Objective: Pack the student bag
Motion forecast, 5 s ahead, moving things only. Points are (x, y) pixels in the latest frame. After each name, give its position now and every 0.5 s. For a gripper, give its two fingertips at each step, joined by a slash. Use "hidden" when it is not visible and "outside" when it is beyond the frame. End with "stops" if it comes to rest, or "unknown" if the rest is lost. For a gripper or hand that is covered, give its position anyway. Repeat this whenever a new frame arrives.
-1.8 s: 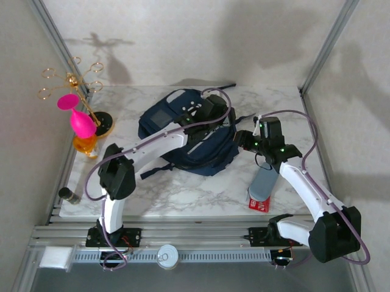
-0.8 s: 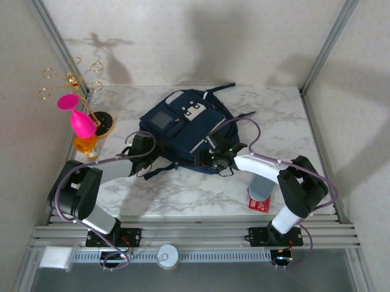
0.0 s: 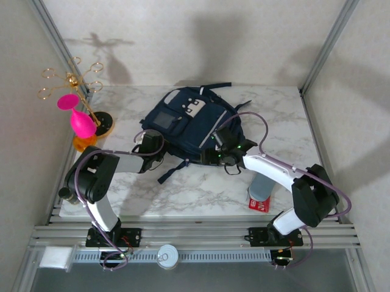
navy blue backpack: (193, 125) (201, 125) (202, 126) (202, 127) (202, 127) (201, 127) (200, 127) (199, 127) (196, 127) (194, 127) (192, 127)
robot's left gripper: (166, 144)/(166, 144) (176, 144)/(176, 143) (177, 145)/(177, 144) (176, 145)/(176, 145) (176, 146)/(176, 145) (176, 146)/(176, 146) (175, 145)/(175, 145) (172, 144)/(172, 143) (165, 138)/(168, 134) (181, 163)/(187, 152) (187, 154)/(188, 154)
robot's right gripper: (205, 159)/(219, 159) (192, 170)/(205, 170) (198, 162)/(207, 162) (207, 166)/(213, 166) (200, 171)/(209, 170) (202, 168)/(211, 167) (204, 165)/(207, 164) (206, 165)/(206, 165) (210, 167)/(210, 167) (205, 168)/(206, 168) (205, 168)/(206, 168)

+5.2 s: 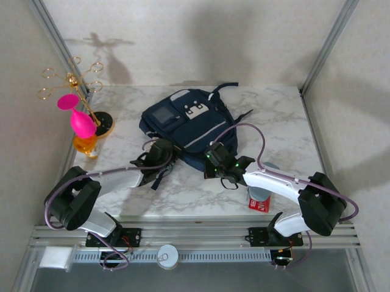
navy blue backpack: (191, 127) (186, 126) (185, 126) (183, 127) (180, 129) (180, 129) (177, 129) (168, 133) stops
robot's left gripper: (177, 150)/(177, 150) (165, 152)/(172, 143) (186, 161)/(191, 151) (169, 154)/(169, 154) (149, 154)/(156, 144) (173, 171)/(179, 159) (159, 159)/(159, 159) (144, 163)/(144, 163) stops
robot's right gripper: (208, 168)/(209, 168) (204, 166)/(204, 166) (202, 166)/(202, 166) (215, 162)/(215, 162) (203, 164)/(204, 164) (203, 165)/(203, 165) (222, 154)/(223, 154) (203, 153)/(203, 153) (184, 173)/(190, 169) (181, 169)/(183, 167) (193, 161)/(193, 161)

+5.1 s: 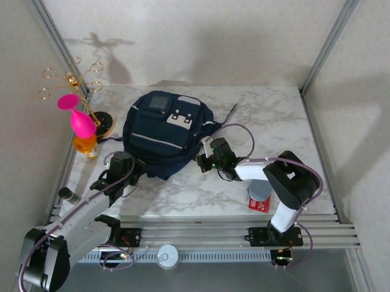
navy blue backpack: (166, 133) (168, 132) (171, 132) (182, 138) (182, 138) (182, 137) (182, 136) (181, 136) (180, 135) (185, 134) (192, 133)
robot's left gripper: (141, 164)/(141, 164) (140, 166)/(140, 166) (141, 165)/(141, 165) (136, 164)/(142, 158) (144, 159)/(153, 151) (164, 165)/(167, 163) (163, 168)/(164, 167) (163, 167)/(164, 166) (163, 166)/(165, 165) (158, 161)/(160, 160) (146, 138)/(151, 134)
robot's right gripper: (198, 159)/(198, 159) (204, 146)/(205, 146) (209, 146)/(210, 146) (210, 166)/(215, 166) (213, 143)/(228, 146) (211, 132)/(221, 137) (208, 130)/(216, 134) (202, 138)/(210, 143) (204, 132)/(207, 134) (204, 128)/(204, 129) (208, 131)/(208, 132)

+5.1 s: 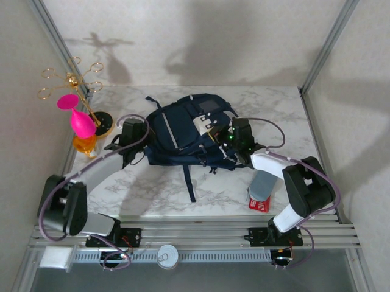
robot's left gripper: (145, 137)/(151, 133) (190, 156)/(199, 152) (197, 151)/(205, 148) (196, 149)/(201, 147) (186, 150)/(195, 147) (196, 147)/(204, 146) (198, 145)/(201, 144) (194, 146)/(194, 146) (186, 148)/(186, 148) (189, 148)/(189, 148) (190, 149)/(190, 149)
robot's right gripper: (209, 131)/(209, 132) (208, 129)/(208, 129) (208, 129)/(208, 129) (208, 128)/(208, 128) (208, 128)/(208, 128) (208, 127)/(208, 128) (208, 127)/(208, 128) (210, 125)/(211, 125) (212, 112)/(214, 116) (194, 131)/(201, 140) (190, 125)/(197, 134)

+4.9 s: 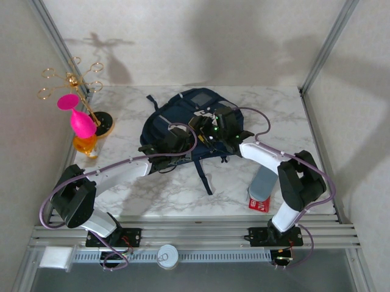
robot's left gripper: (189, 149)/(189, 149) (186, 148)/(186, 148) (174, 149)/(174, 149) (181, 154)/(187, 154) (195, 148)/(204, 148) (200, 147)/(206, 147) (203, 146)/(203, 146) (202, 146)/(206, 146) (204, 138)/(206, 138) (202, 140)/(206, 140) (206, 143)/(212, 141)
robot's right gripper: (190, 124)/(197, 134) (190, 131)/(190, 131) (196, 125)/(197, 125) (208, 123)/(209, 123) (205, 119)/(205, 120) (205, 117)/(206, 118) (205, 117)/(206, 118) (205, 118)/(206, 119) stops

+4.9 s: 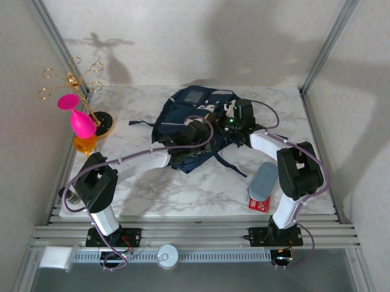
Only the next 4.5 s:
navy blue backpack: (194, 126) (194, 125) (194, 125) (194, 126) (193, 125) (192, 126) (194, 131) (196, 134) (195, 134) (192, 136)
robot's left gripper: (206, 143)/(212, 141) (208, 142)/(210, 141) (201, 143)/(201, 143) (188, 149)/(188, 149) (187, 149)/(188, 149) (175, 147)/(175, 147) (170, 152)/(170, 152) (173, 155)/(173, 155) (172, 153)/(172, 153) (168, 150)/(168, 150)
robot's right gripper: (204, 120)/(204, 121) (204, 121)/(204, 121) (205, 121)/(205, 121) (208, 121)/(211, 126) (194, 133)/(200, 142) (185, 130)/(187, 131) (205, 127)/(208, 129) (190, 136)/(200, 146) (186, 132)/(187, 133) (196, 127)/(197, 128)

